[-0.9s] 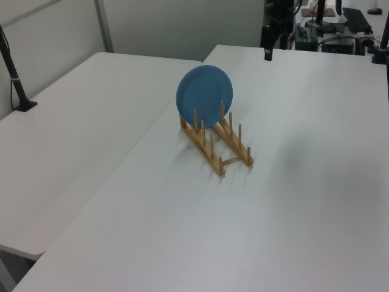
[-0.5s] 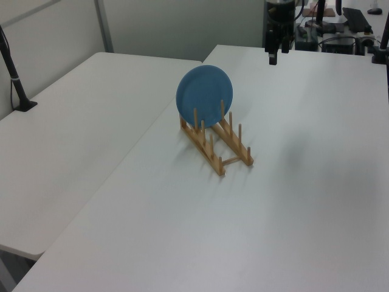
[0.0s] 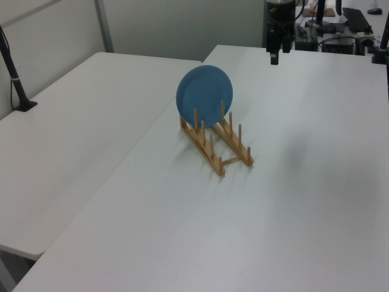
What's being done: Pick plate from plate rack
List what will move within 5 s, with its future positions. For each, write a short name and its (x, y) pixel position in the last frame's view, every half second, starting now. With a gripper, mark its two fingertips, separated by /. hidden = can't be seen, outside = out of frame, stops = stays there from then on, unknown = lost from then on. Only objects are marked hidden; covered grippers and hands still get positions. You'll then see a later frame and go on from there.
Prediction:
blue plate: (204, 96) (204, 96) (204, 96) (204, 96) (204, 96) (204, 96) (203, 95) (198, 85) (194, 53) (217, 46) (252, 77)
gripper: (286, 54)/(275, 65) (280, 40)/(270, 50) (244, 25)/(235, 37) (217, 35)/(212, 49) (213, 50)/(210, 65) (209, 63)/(208, 74) (208, 64)/(208, 69) (207, 59)/(207, 61) (206, 21)/(206, 23) (232, 22)/(231, 23) (276, 59)/(275, 59)

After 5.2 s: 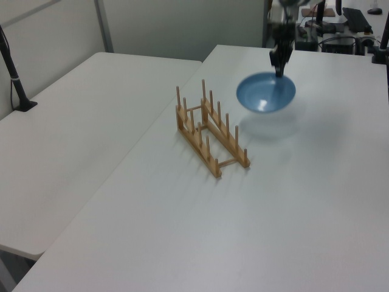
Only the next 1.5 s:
blue plate: (266, 92) (266, 115) stops
gripper: (280, 77)/(279, 77) (278, 102)/(277, 103) (279, 92)/(273, 98) (281, 47)/(271, 57)

